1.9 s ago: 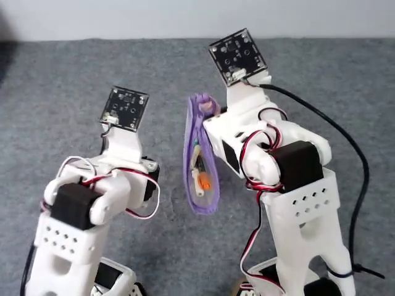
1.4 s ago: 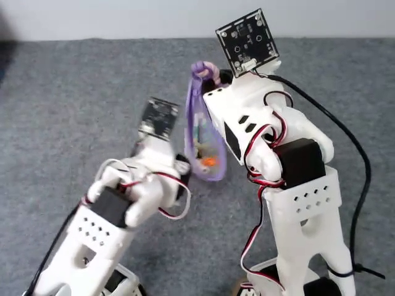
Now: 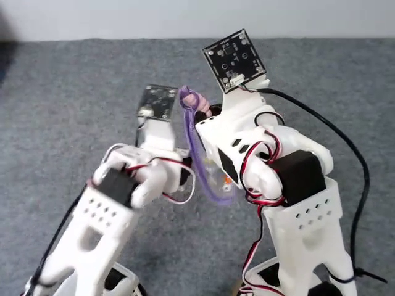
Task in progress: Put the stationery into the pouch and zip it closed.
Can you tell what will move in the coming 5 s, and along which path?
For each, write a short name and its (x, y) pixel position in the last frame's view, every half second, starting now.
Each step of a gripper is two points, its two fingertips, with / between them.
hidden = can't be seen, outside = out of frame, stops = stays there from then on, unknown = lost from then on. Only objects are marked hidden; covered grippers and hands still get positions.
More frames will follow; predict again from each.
purple mesh zipper pouch: (213, 154) (206, 163) (199, 173) (207, 157) (219, 134) (223, 133) (161, 175) (161, 175) (161, 175) (166, 172) (173, 167)
green and white glue stick: hidden hidden hidden hidden (239, 177) (241, 180) (204, 188) (203, 189) (202, 190) hidden hidden
orange-capped pen: (223, 170) (213, 175) (202, 179) (203, 160) (207, 134) (214, 129) hidden (163, 162) (163, 162) (167, 160) (174, 157)
cream white pen: (221, 180) (209, 181) (197, 181) hidden hidden hidden (174, 158) (174, 158) (174, 158) (176, 155) (180, 149)
pale yellow pen: (210, 163) (208, 163) (207, 162) (212, 155) (219, 145) (227, 141) hidden (165, 184) (165, 184) (171, 182) (180, 178)
left gripper: (179, 154)/(185, 155) (167, 151)/(173, 152) (155, 147)/(162, 148) (156, 146)/(161, 147) (159, 145)/(164, 146) (162, 132)/(198, 139) (190, 110)/(228, 118) (127, 119)/(158, 117) (57, 134)/(81, 131) (23, 146)/(43, 144) (15, 152)/(34, 149)
right gripper: (201, 112)/(209, 107) (212, 128)/(219, 124) (222, 145)/(230, 140) (224, 107)/(232, 104) (223, 57)/(232, 54) (218, 23)/(225, 20) (221, 18)/(227, 16) (213, 60)/(220, 57) (177, 123)/(189, 117) (163, 163)/(178, 156) (178, 179)/(191, 173)

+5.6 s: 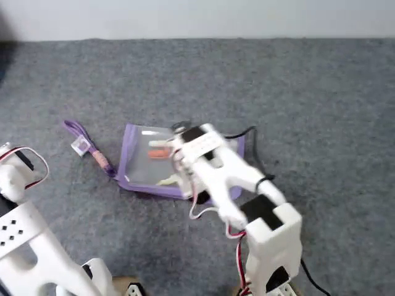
purple mesh zipper pouch: (182, 162) (197, 142) (197, 142) (200, 142) (216, 139) (241, 131) (247, 128) stops
green and white glue stick: hidden (238, 122) (238, 122) (239, 121) (246, 112) (251, 94) (250, 89) stops
orange-capped pen: (182, 153) (193, 135) (193, 135) (195, 135) (202, 134) hidden hidden (235, 122) stops
cream white pen: (185, 143) (193, 126) (193, 126) (194, 126) (199, 125) hidden (228, 121) stops
pale yellow pen: (190, 173) (210, 144) (210, 144) (213, 142) (222, 137) hidden hidden (258, 122) stops
right gripper: (196, 199)/(207, 195) (236, 149)/(247, 146) (174, 153)/(188, 145) (139, 171)/(154, 160) (169, 179)/(181, 171) (218, 181)/(230, 176) (244, 186)/(257, 183) (235, 195)/(254, 194) (233, 188)/(253, 186) (238, 191)/(254, 189) (243, 195)/(255, 192)

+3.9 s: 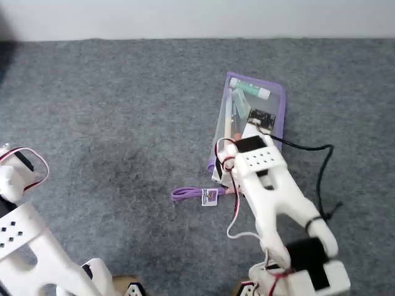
purple mesh zipper pouch: (247, 128) (247, 128) (247, 128) (247, 128) (255, 119) (266, 98) (259, 79) (236, 78) (227, 92) (224, 92) (228, 95)
orange-capped pen: (235, 122) (235, 122) (235, 122) (235, 122) (241, 115) (247, 108) hidden hidden hidden hidden hidden
cream white pen: (228, 121) (228, 121) (228, 121) (228, 121) (233, 112) (237, 104) hidden hidden hidden hidden hidden
pale yellow pen: (258, 122) (258, 122) (258, 122) (258, 122) (264, 111) (270, 102) hidden hidden hidden hidden hidden
left gripper: (6, 159)/(22, 155) (6, 159)/(22, 155) (6, 159)/(22, 155) (6, 159)/(22, 155) (42, 146)/(60, 142) (89, 134)/(110, 132) (113, 133)/(133, 133) (115, 133)/(135, 133) (131, 123)/(152, 123) (162, 106)/(192, 108) (185, 93)/(218, 96)
right gripper: (232, 187)/(253, 185) (237, 190)/(254, 188) (242, 194)/(254, 192) (246, 193)/(255, 191) (273, 168)/(281, 167) (297, 123)/(305, 122) (273, 83)/(282, 81) (225, 76)/(232, 73) (216, 59)/(223, 55) stops

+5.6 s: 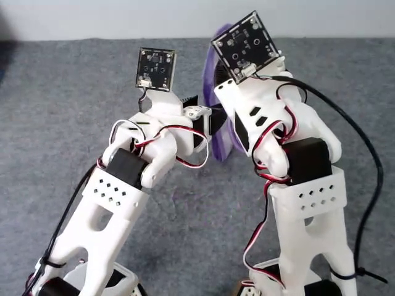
purple mesh zipper pouch: (222, 94) (222, 94) (222, 93) (220, 94) (221, 108) (212, 120) (210, 120) (210, 120) (210, 120) (208, 119) (204, 119)
green and white glue stick: hidden hidden hidden hidden (223, 149) (217, 158) (215, 158) (215, 158) hidden hidden hidden
left gripper: (198, 96)/(231, 104) (197, 86)/(229, 94) (196, 78)/(225, 85) (199, 77)/(217, 81) (207, 90)/(216, 92) (193, 113)/(199, 114) (194, 113)/(201, 114) (194, 113)/(201, 114) (194, 113)/(201, 114) (193, 113)/(199, 113) (190, 112)/(196, 112)
right gripper: (221, 60)/(228, 57) (221, 60)/(228, 57) (220, 61)/(228, 57) (221, 60)/(229, 57) (226, 54)/(239, 50) (238, 49)/(262, 44) (226, 112)/(248, 105) (220, 133)/(243, 122) (207, 128)/(231, 115) (205, 119)/(226, 106) (201, 115)/(217, 105)

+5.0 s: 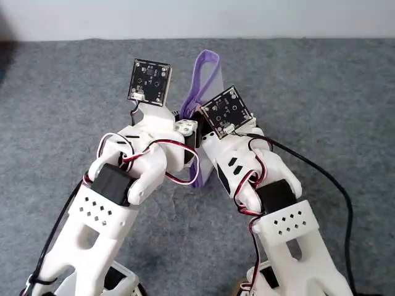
purple mesh zipper pouch: (204, 119) (202, 118) (202, 125) (202, 132) (199, 134) (197, 136) (197, 136) (196, 136) (195, 136) (197, 136) (199, 135)
left gripper: (190, 112)/(196, 112) (189, 112)/(195, 112) (189, 120)/(195, 120) (185, 128)/(192, 129) (182, 131)/(189, 132) (180, 133)/(186, 134) (179, 133)/(186, 134) (178, 133)/(185, 134) (177, 133)/(183, 134) (178, 133)/(185, 134) (181, 131)/(188, 132)
right gripper: (201, 115)/(217, 105) (200, 112)/(210, 105) (211, 107)/(220, 101) (222, 103)/(231, 96) (222, 119)/(231, 112) (218, 133)/(228, 125) (199, 138)/(215, 127) (192, 139)/(209, 126) (191, 137)/(207, 125) (199, 125)/(213, 115) (207, 109)/(217, 101)

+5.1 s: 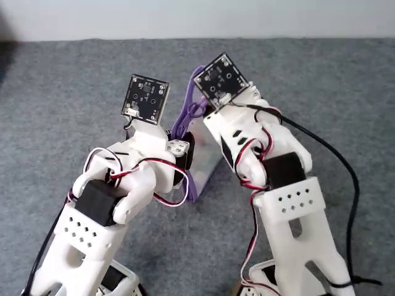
purple mesh zipper pouch: (199, 135) (198, 137) (197, 138) (197, 138) (197, 138) (193, 137) (190, 137) (188, 136) (189, 137) (195, 138) (194, 138)
green and white glue stick: (204, 170) (204, 171) (204, 172) (204, 172) (204, 172) hidden hidden hidden (197, 175) stops
left gripper: (182, 131)/(189, 132) (181, 133)/(188, 135) (179, 136)/(185, 137) (178, 136)/(185, 137) (178, 135)/(184, 137) (174, 135)/(181, 136) (170, 134)/(177, 135) (169, 133)/(176, 134) (171, 133)/(177, 135) (178, 136)/(185, 137) (177, 136)/(183, 137)
right gripper: (208, 106)/(218, 99) (244, 75)/(252, 69) (256, 87)/(265, 82) (231, 129)/(244, 120) (201, 144)/(217, 132) (191, 143)/(207, 131) (188, 143)/(202, 131) (185, 135)/(197, 126) (198, 119)/(210, 111) (235, 91)/(248, 84) (241, 104)/(256, 96)

